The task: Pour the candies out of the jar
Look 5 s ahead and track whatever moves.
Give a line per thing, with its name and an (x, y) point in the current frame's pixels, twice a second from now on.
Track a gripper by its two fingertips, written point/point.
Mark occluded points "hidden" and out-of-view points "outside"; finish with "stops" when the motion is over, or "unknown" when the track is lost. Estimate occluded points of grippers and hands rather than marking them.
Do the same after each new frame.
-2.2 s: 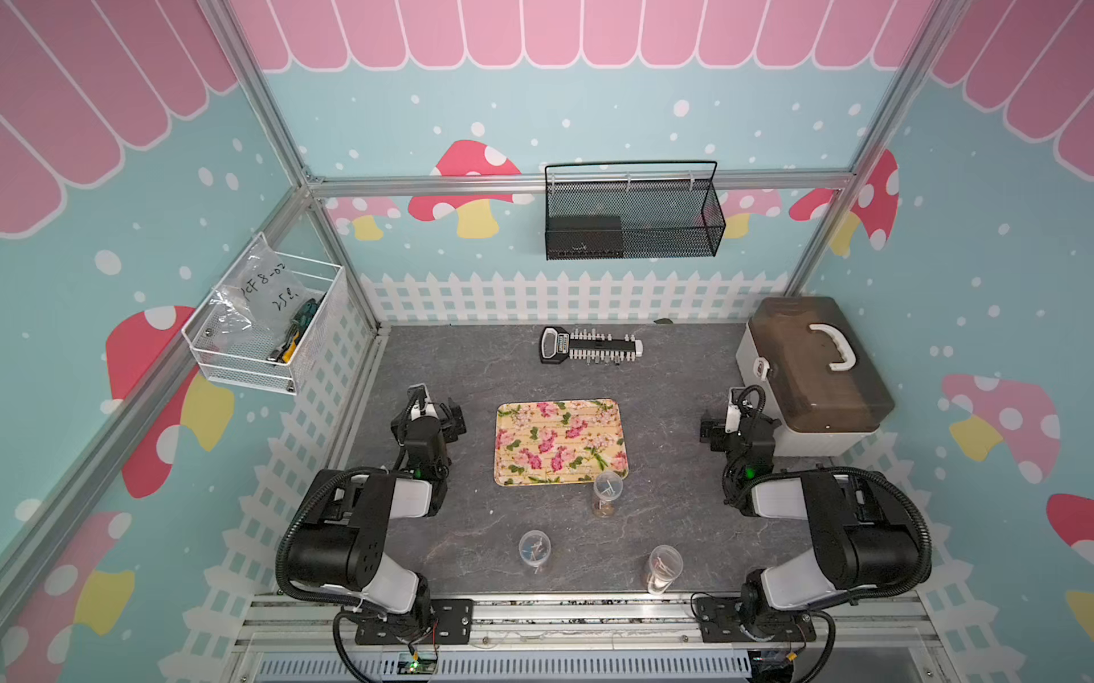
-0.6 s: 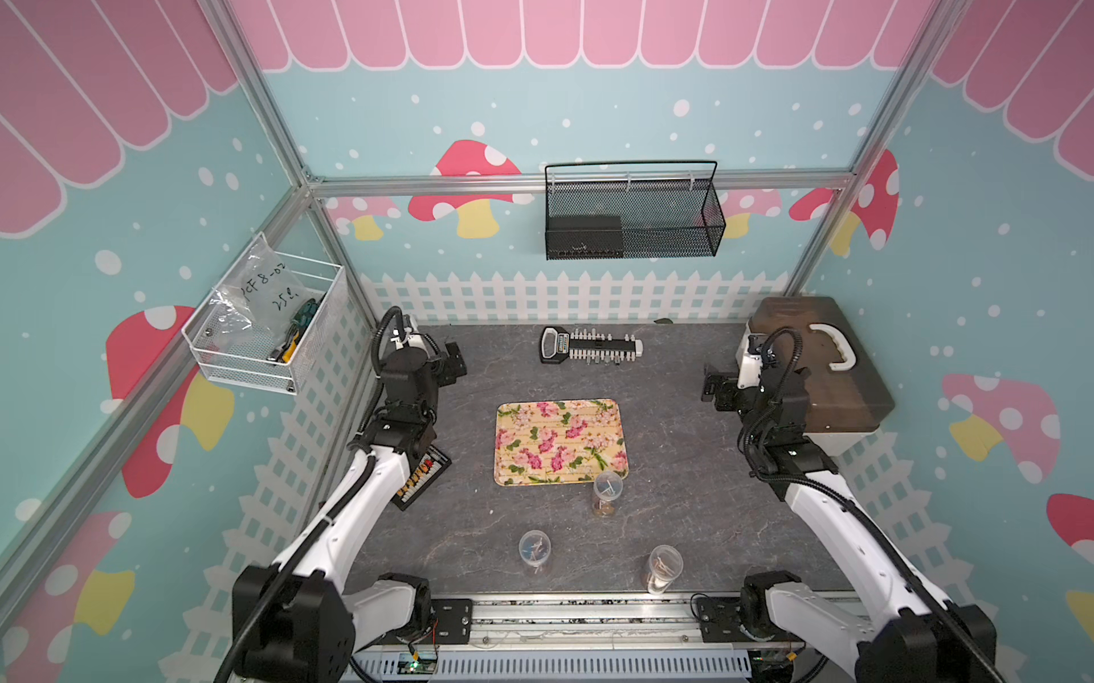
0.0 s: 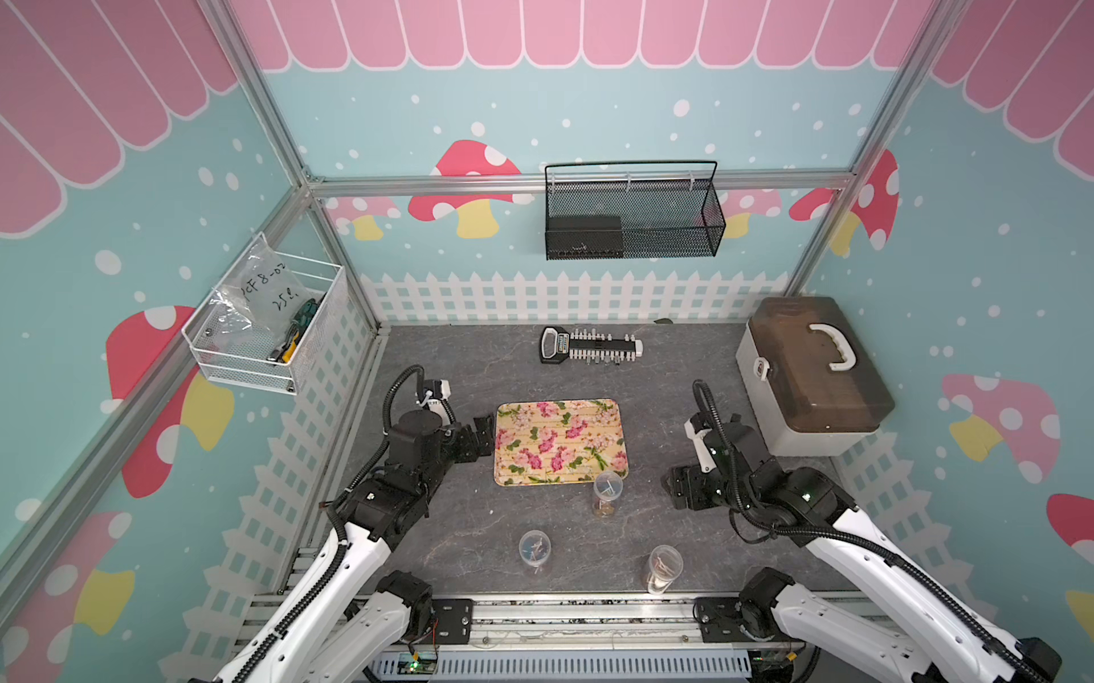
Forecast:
clear plastic candy jar: (663, 570) (663, 570) (663, 570) (663, 570) (654, 530) (641, 471) (625, 437) (606, 427) (596, 420) stops
clear round jar lid: (667, 562) (667, 562) hidden hidden hidden hidden hidden (619, 418) (609, 411) stops
robot's left gripper: (446, 419)/(491, 415) (453, 426)/(497, 421) (454, 423)/(497, 417) (455, 426)/(497, 419) (462, 428)/(503, 423) (514, 412)/(549, 435) (554, 423)/(577, 466) (575, 404)/(594, 451) (590, 406)/(600, 450) (591, 416)/(598, 450) (592, 423)/(597, 452)
robot's right gripper: (662, 481)/(700, 474) (648, 536)/(684, 522) (648, 561)/(685, 543) (651, 571)/(679, 556) (647, 546)/(669, 534) (635, 459)/(655, 446) (631, 442)/(648, 425) (606, 435)/(620, 417) (600, 421)/(611, 404) stops

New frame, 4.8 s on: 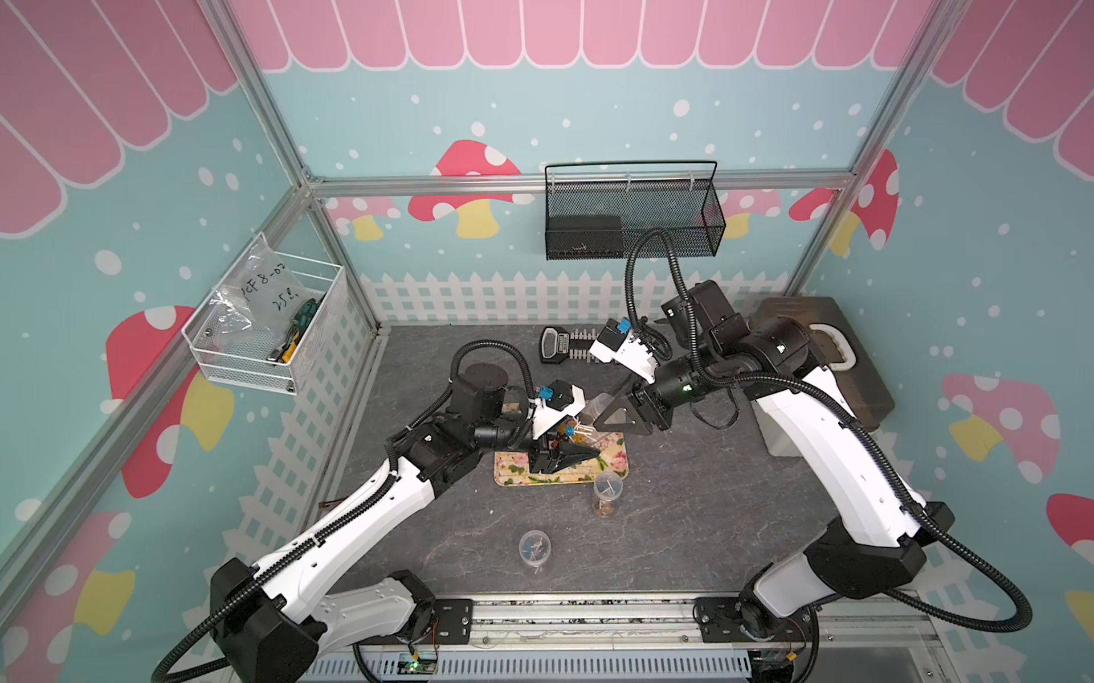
clear plastic candy jar: (590, 418) (586, 417) (579, 407) stops
clear round jar lid: (603, 408) (600, 406) (587, 392) stops
robot's left gripper: (592, 422)/(597, 452) (590, 420)/(597, 449) (576, 405)/(589, 429) (575, 397)/(592, 420) (578, 399)/(594, 421) (579, 399)/(595, 421) (579, 400)/(596, 422) (595, 403)/(604, 431) (596, 410)/(604, 438) (592, 413)/(602, 438) (587, 406)/(600, 430)
robot's right gripper: (597, 425)/(604, 408) (595, 422)/(602, 405) (600, 401)/(621, 379) (580, 379)/(602, 368) (570, 380)/(589, 370) (570, 381)/(588, 371) (571, 383)/(585, 373) (585, 394)/(586, 370) (588, 401)/(586, 376) (594, 397)/(598, 357) (596, 376)/(613, 358)

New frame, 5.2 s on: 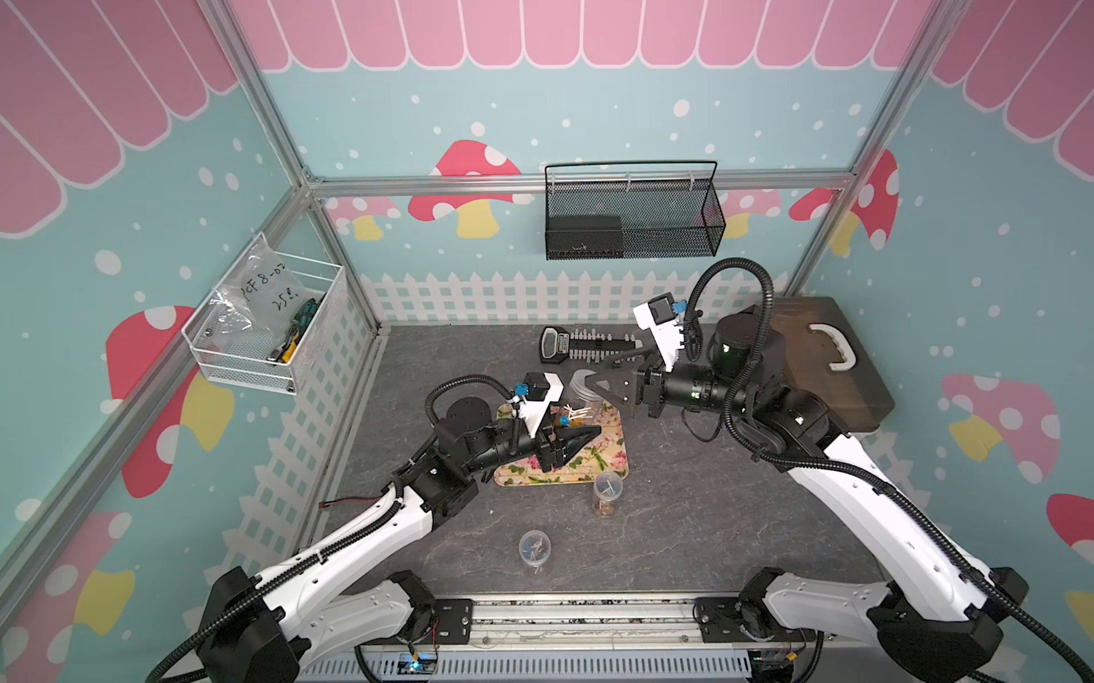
robot's right gripper: (587, 380)/(604, 364) (573, 387)/(590, 373) (569, 391)/(583, 379) (567, 389)/(582, 375) (568, 388)/(577, 373) (579, 406)/(577, 375) (597, 398)/(607, 358) (587, 387)/(604, 368) (576, 389)/(592, 374) (574, 386)/(587, 374) (582, 389)/(586, 365)

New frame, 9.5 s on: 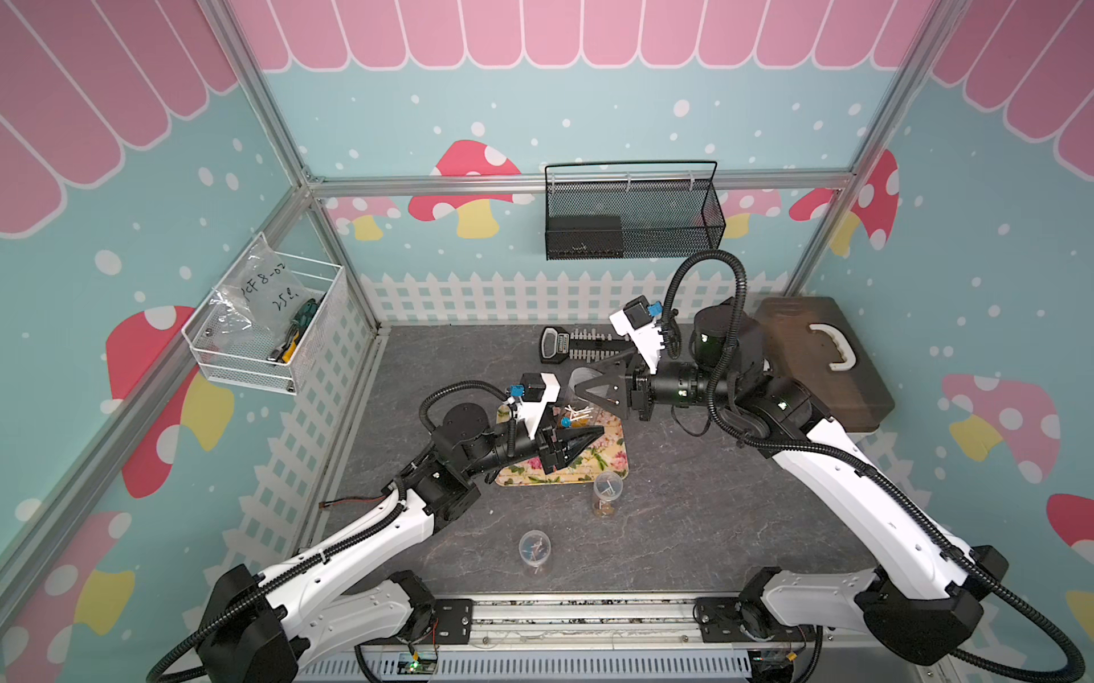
robot's right gripper: (576, 389)/(586, 374) (576, 396)/(581, 377) (581, 416)/(577, 374) (590, 383)/(602, 351) (573, 397)/(587, 376) (573, 395)/(584, 379) (581, 413)/(580, 385) (581, 415)/(580, 387) (582, 424)/(579, 378) (580, 413)/(582, 369) (580, 409)/(585, 367)

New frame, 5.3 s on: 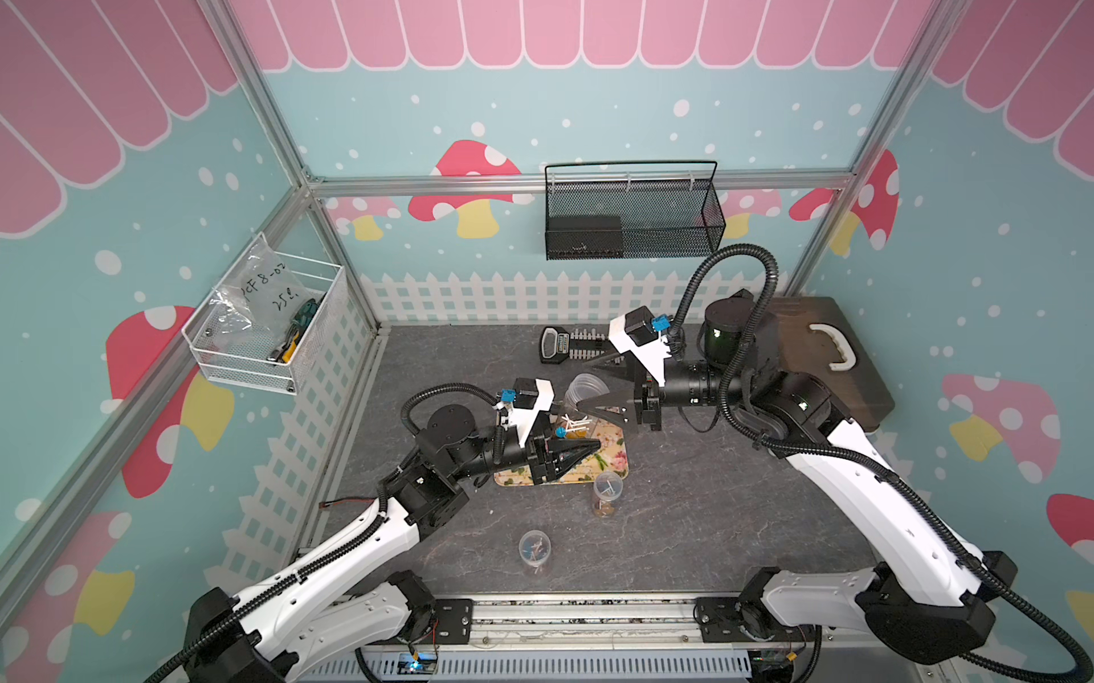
clear plastic candy jar: (579, 406) (579, 406) (579, 406) (579, 405) (577, 412) (574, 416) (572, 418) (568, 421) (568, 424) (570, 429) (573, 434)
clear round jar lid: (588, 389) (588, 389) (588, 389) (588, 388) (609, 357) (630, 369) (653, 429) (654, 455) (655, 466) stops
robot's left gripper: (589, 416)/(598, 443) (589, 416)/(598, 442) (589, 416)/(598, 443) (588, 415)/(598, 441) (587, 420)/(597, 445) (585, 421)/(595, 447) (583, 425)/(593, 450) (577, 427)/(588, 453) (576, 432)/(587, 455) (579, 433)/(592, 453) (572, 447)/(587, 461)
robot's right gripper: (578, 406)/(583, 371) (577, 403)/(581, 375) (577, 403)/(581, 377) (578, 399)/(583, 373) (594, 366)/(603, 338) (605, 369)/(619, 347) (642, 431)/(661, 424) (647, 466)/(666, 463) (638, 458)/(666, 456) (647, 444)/(678, 444) (661, 459)/(691, 463)

